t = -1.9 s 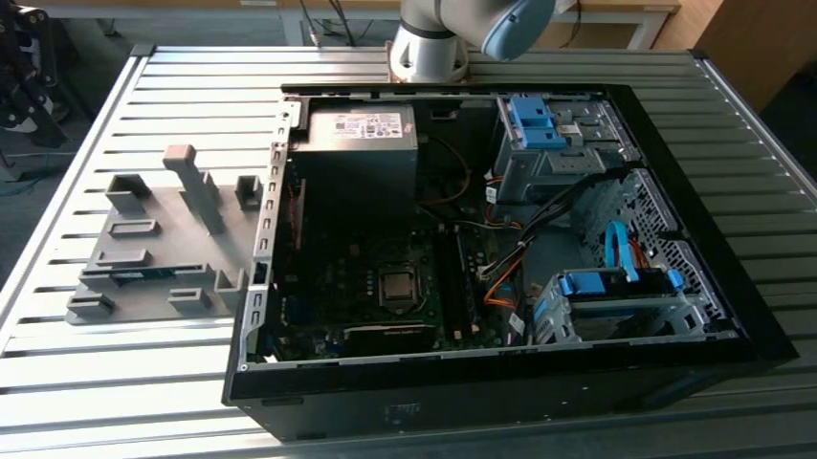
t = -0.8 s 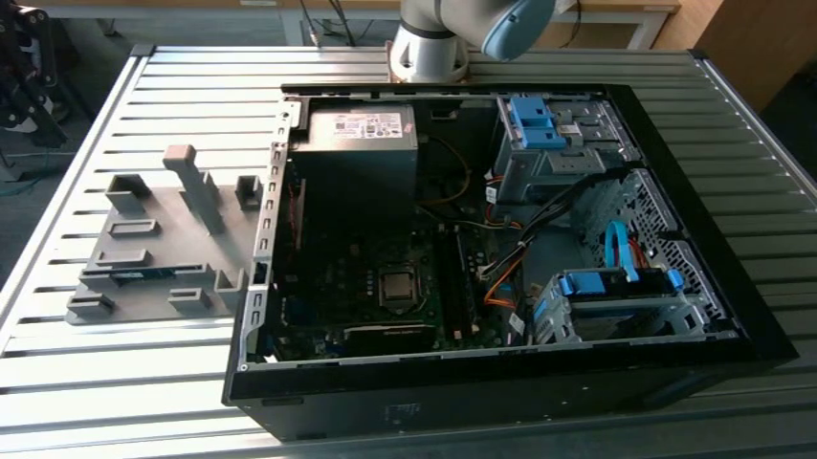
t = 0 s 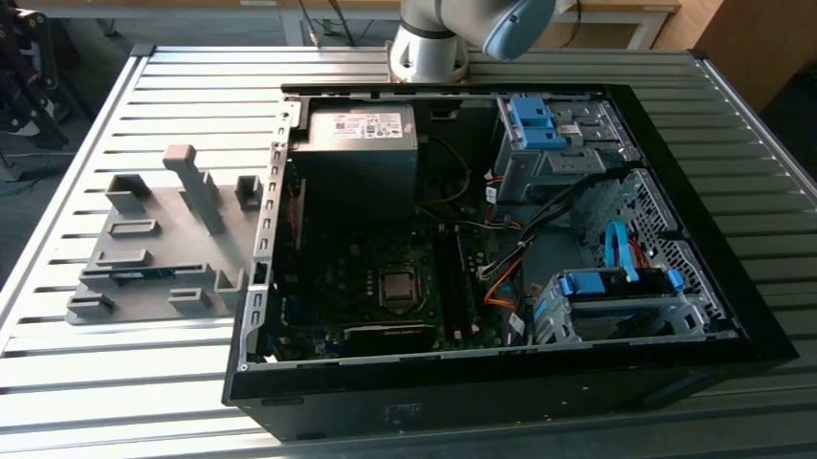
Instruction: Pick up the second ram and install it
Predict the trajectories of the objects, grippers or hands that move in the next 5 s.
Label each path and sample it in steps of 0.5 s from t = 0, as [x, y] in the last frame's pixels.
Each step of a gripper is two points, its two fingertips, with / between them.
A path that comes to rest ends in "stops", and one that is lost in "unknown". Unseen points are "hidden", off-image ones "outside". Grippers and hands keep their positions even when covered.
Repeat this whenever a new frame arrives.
gripper: [57, 147]/[57, 147] [63, 148]/[57, 158] [68, 154]/[61, 165] [73, 156]/[64, 173] [77, 163]/[69, 180] [82, 168]/[74, 185] [85, 171]/[76, 188] [87, 174]/[78, 191] [93, 172]/[81, 195] [97, 176]/[86, 199] [101, 179]/[90, 202]

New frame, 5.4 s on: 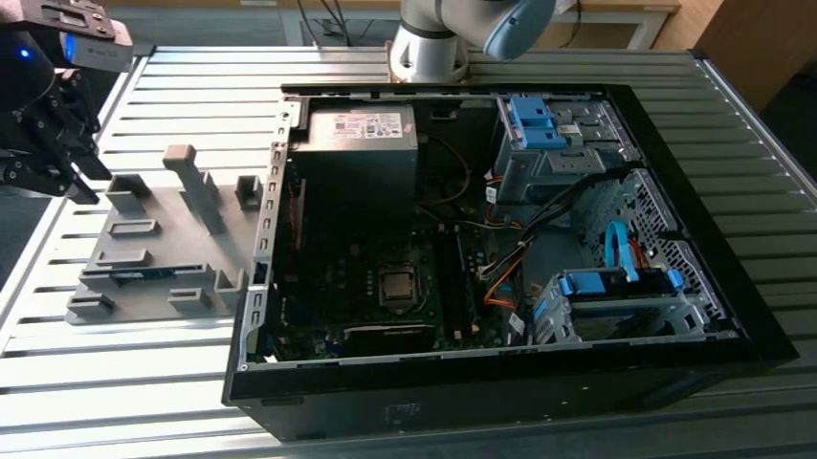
gripper: [102, 180]/[91, 203] [103, 181]/[92, 204] [105, 183]/[94, 205] [106, 185]/[96, 208] [108, 188]/[97, 211] [110, 191]/[99, 214] [112, 195]/[101, 217] [114, 198]/[103, 220] [113, 200]/[103, 223] stops

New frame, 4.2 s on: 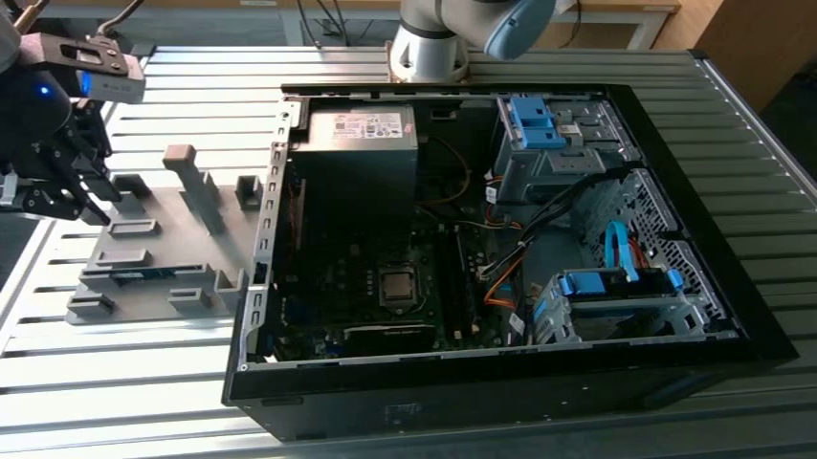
gripper: [113, 201]/[102, 223] [113, 204]/[102, 226] [113, 207]/[103, 230] [115, 210]/[105, 233] [116, 212]/[106, 234] [117, 215]/[107, 237] [118, 217]/[108, 239] [119, 218]/[110, 240] stops

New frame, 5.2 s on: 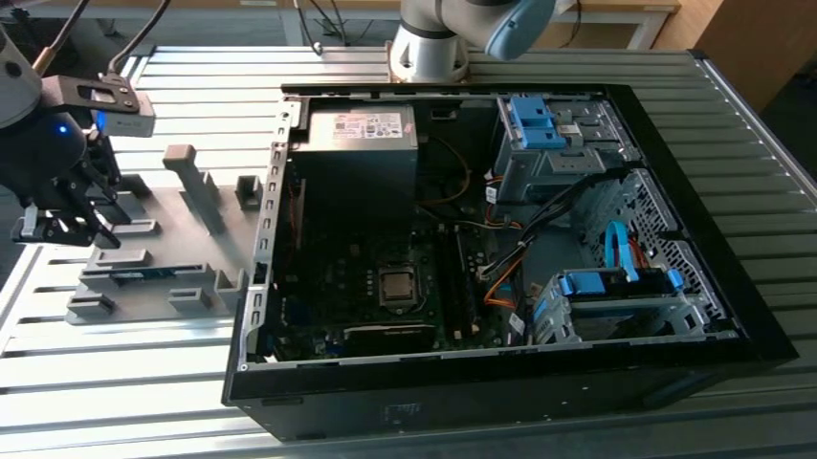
gripper: [122, 224]/[112, 246] [123, 225]/[113, 247] [124, 227]/[115, 249] [125, 227]/[115, 249] [125, 227]/[116, 249] [126, 228]/[117, 250] [127, 229]/[118, 251] [128, 230]/[119, 252] [130, 234]/[121, 255] stops

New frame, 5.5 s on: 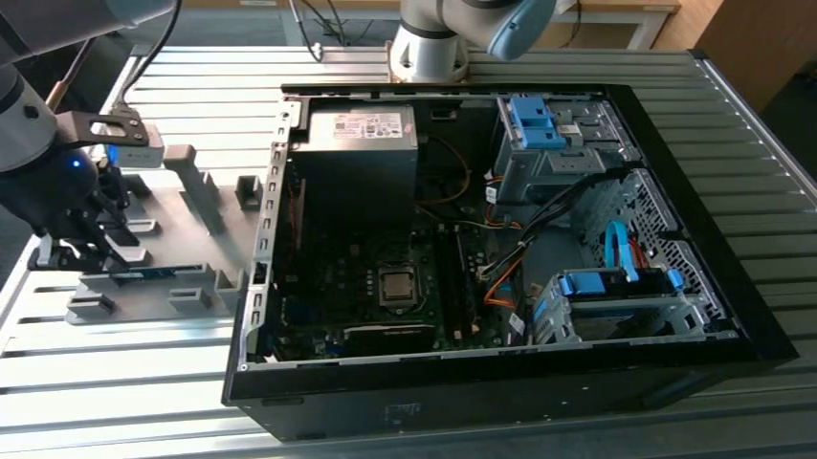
gripper: [131, 247]/[122, 269] [133, 250]/[125, 272] [136, 255]/[128, 277] [138, 258]/[130, 279] [140, 260]/[133, 282] [141, 265]/[136, 281] stops

